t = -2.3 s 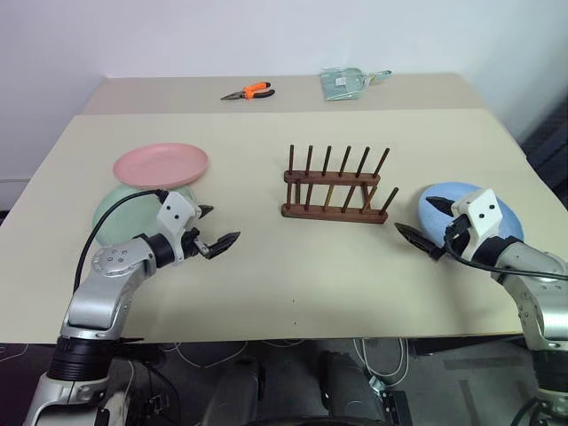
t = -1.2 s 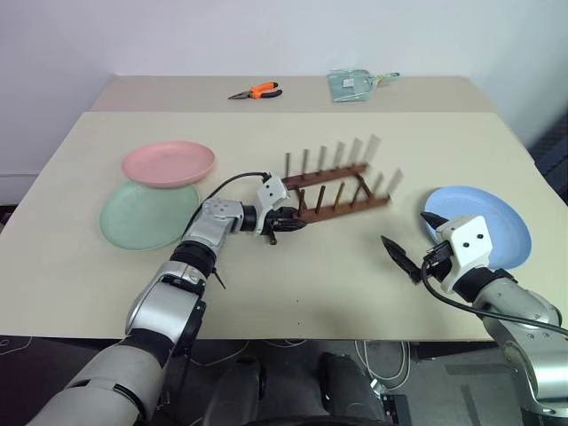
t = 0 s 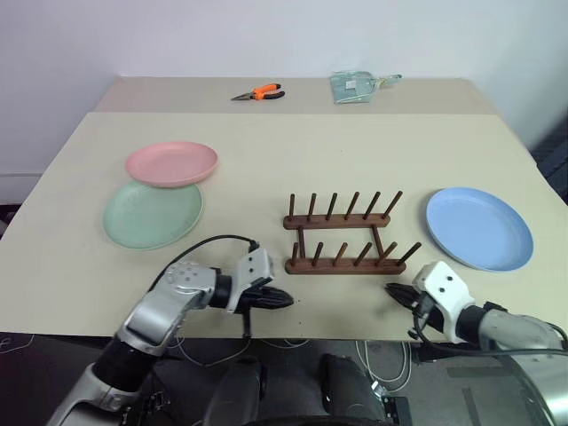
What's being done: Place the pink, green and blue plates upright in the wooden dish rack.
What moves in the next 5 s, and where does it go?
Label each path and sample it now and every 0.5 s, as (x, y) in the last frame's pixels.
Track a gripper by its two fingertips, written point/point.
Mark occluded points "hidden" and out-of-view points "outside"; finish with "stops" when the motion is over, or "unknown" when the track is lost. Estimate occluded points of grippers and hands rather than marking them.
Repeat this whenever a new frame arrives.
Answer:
wooden dish rack: (344, 238) (336, 200) (335, 191) stops
pink plate: (166, 165) (166, 165) (166, 165) (166, 165) (247, 124) (321, 108) (364, 92) (387, 95) (390, 122) (391, 162) (387, 163)
left gripper: (292, 298)/(294, 302) (288, 236)/(291, 239) (168, 148)/(174, 154) (144, 163)/(149, 168) (204, 141)/(209, 145) (262, 122)/(266, 126) (245, 102)/(266, 96) (245, 154)/(269, 163) (272, 225)/(288, 256) (269, 219)/(289, 251) (106, 180)/(114, 191)
right gripper: (387, 284)/(384, 288) (377, 238)/(375, 241) (369, 223)/(351, 243) (369, 218)/(345, 243) (348, 173)/(327, 215) (323, 163)/(317, 189) (329, 151)/(330, 159) (370, 119)/(371, 126) (394, 108)/(397, 114) (407, 105)/(410, 113) (325, 131)/(301, 186)

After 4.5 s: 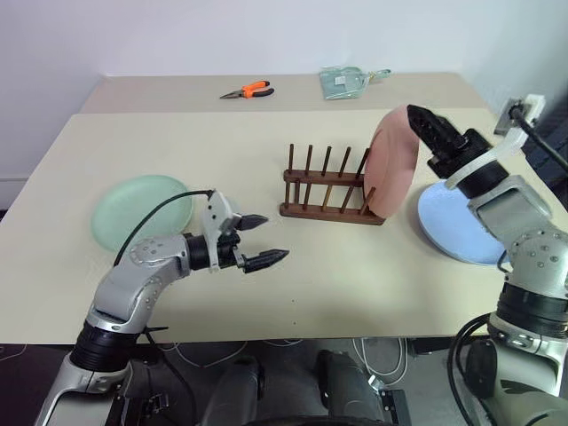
green plate: (146, 214) (146, 214) (167, 192) (236, 143) (280, 112) (320, 104) (343, 128) (351, 146) (350, 160) stops
blue plate: (473, 225) (473, 225) (473, 225) (473, 225) (473, 225) (473, 225) (473, 225) (473, 225) (473, 225) (473, 225) (515, 115)
left gripper: (269, 219)/(289, 251) (106, 180)/(114, 191) (123, 187)/(129, 193) (185, 136)/(190, 141) (173, 72)/(192, 65) (159, 100)/(191, 104) (239, 193)/(259, 210) (279, 231)/(294, 254) (292, 233)/(305, 257) (294, 236)/(306, 261) (283, 226)/(296, 250)
right gripper: (407, 105)/(410, 113) (325, 131)/(301, 186) (295, 157)/(277, 210) (275, 156)/(269, 198) (275, 150)/(274, 169) (320, 132)/(308, 138) (336, 125)/(332, 132) (396, 122)/(376, 135) (485, 122)/(432, 144) (446, 240)/(442, 247) (477, 138)/(470, 144)

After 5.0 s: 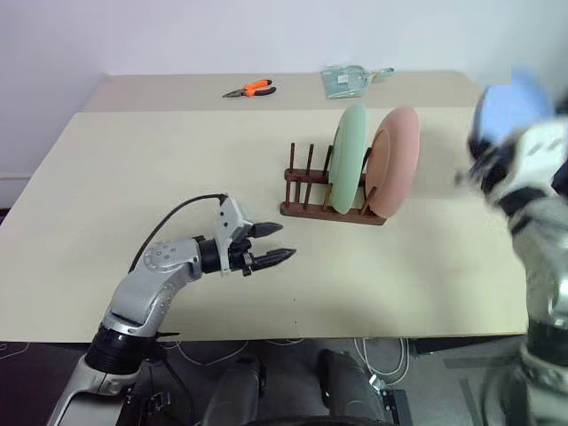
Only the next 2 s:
blue plate: (515, 115) (321, 49) (315, 87) (308, 125) (303, 155)
left gripper: (283, 226)/(296, 250) (242, 204)/(259, 223) (238, 206)/(256, 225) (235, 209)/(252, 227) (232, 210)/(249, 229)
right gripper: (477, 138)/(470, 144) (346, 0)/(338, 0) (403, 47)/(383, 50) (459, 93)/(428, 100) (493, 172)/(456, 183)

